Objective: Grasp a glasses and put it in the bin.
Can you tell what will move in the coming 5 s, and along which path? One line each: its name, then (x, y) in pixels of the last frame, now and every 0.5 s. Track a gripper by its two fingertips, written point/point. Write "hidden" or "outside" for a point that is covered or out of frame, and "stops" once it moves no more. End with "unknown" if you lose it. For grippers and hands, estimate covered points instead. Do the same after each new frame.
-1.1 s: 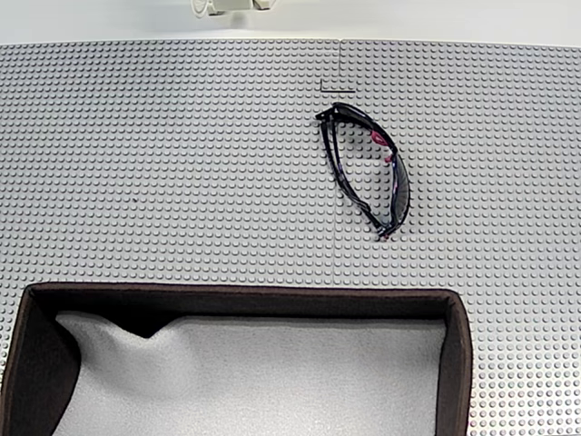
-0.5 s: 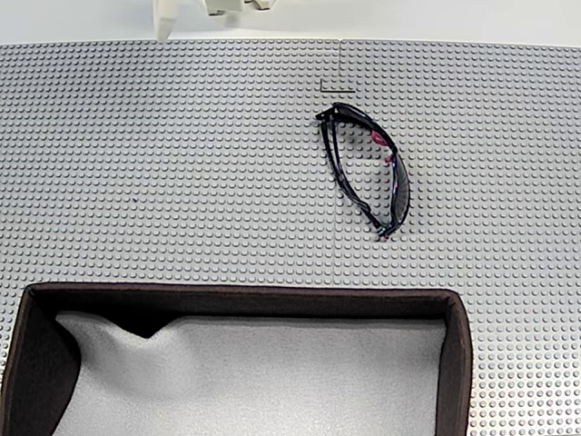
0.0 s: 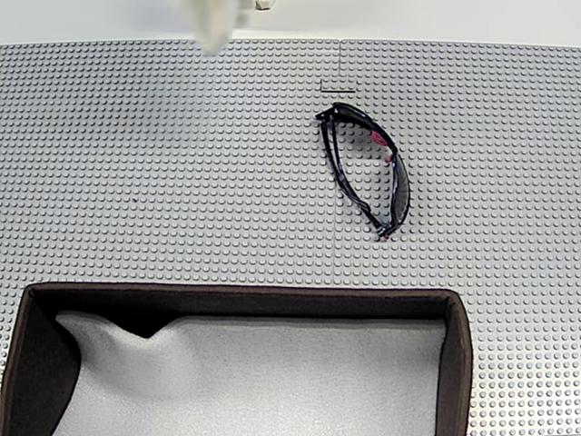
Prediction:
black and pink sunglasses: (367, 169) (367, 169) (369, 167) (374, 164) (390, 156) (409, 151) (409, 150) (406, 144) (399, 142) (398, 178) (339, 242)
white robot gripper: (209, 50)/(215, 52) (289, 74)/(305, 77) (321, 95)/(343, 102) (330, 109)/(356, 120) (356, 110)/(386, 119) (389, 122)/(421, 127) (425, 111)/(460, 115) (431, 110)/(461, 117) (431, 112)/(450, 121) (404, 117)/(428, 120) (352, 192)/(392, 185)

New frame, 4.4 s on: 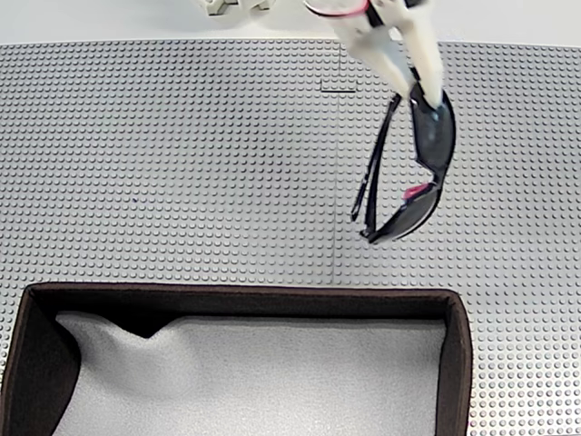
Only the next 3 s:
black and pink sunglasses: (410, 165) (351, 229) (291, 292) (290, 278) (308, 237) (321, 86) (320, 51)
white robot gripper: (414, 102)/(436, 107) (363, 177)/(399, 172) (311, 252)/(363, 237) (286, 220)/(349, 188) (268, 190)/(322, 151) (263, 160)/(300, 166) (282, 58)/(298, 70)

